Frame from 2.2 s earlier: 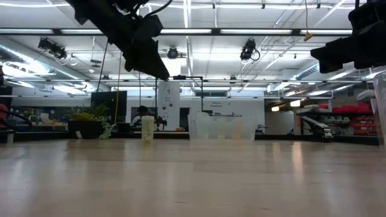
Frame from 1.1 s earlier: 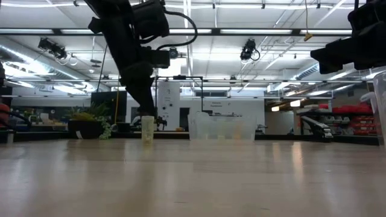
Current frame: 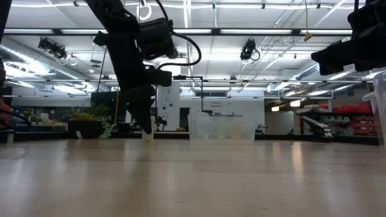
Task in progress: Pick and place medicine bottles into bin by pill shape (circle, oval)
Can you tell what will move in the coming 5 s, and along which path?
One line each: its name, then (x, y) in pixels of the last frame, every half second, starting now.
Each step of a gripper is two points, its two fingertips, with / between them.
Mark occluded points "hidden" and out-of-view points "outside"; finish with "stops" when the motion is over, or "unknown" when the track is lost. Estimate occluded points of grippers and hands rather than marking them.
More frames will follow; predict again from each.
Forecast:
pale yellow medicine bottle: (148, 129) (180, 103) (205, 96) (209, 109) (208, 122) (210, 127) stops
robot's left gripper: (146, 127)/(147, 130) (174, 101)/(178, 101) (210, 88)/(214, 89) (204, 104)/(208, 105) (207, 116)/(211, 117) (208, 122)/(212, 123) (207, 122)/(212, 124) (208, 116)/(214, 117) (207, 94)/(213, 94) (194, 79)/(196, 79) (183, 81)/(183, 81)

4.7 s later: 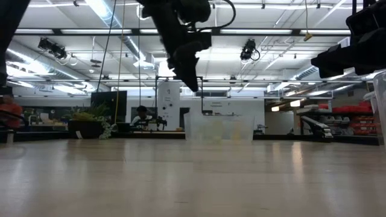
robot's left gripper: (191, 87)/(193, 87) (179, 71)/(179, 71) (148, 70)/(148, 70) (138, 35)/(137, 35) (120, 15)/(119, 15) (117, 18)/(116, 17) (108, 32)/(108, 32) (92, 42)/(92, 42) (87, 49)/(87, 48) (93, 50)/(93, 50) (97, 52)/(95, 52)
robot's right gripper: (326, 59)/(311, 64) (326, 59)/(310, 64) (326, 62)/(310, 66) (326, 67)/(311, 71) stops

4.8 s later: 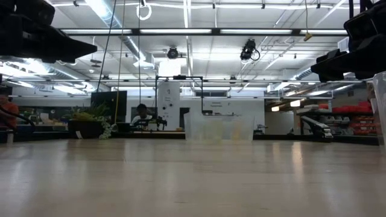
robot's right gripper: (326, 67)/(311, 71) (326, 67)/(311, 71) (326, 60)/(311, 65) (326, 42)/(312, 49) stops

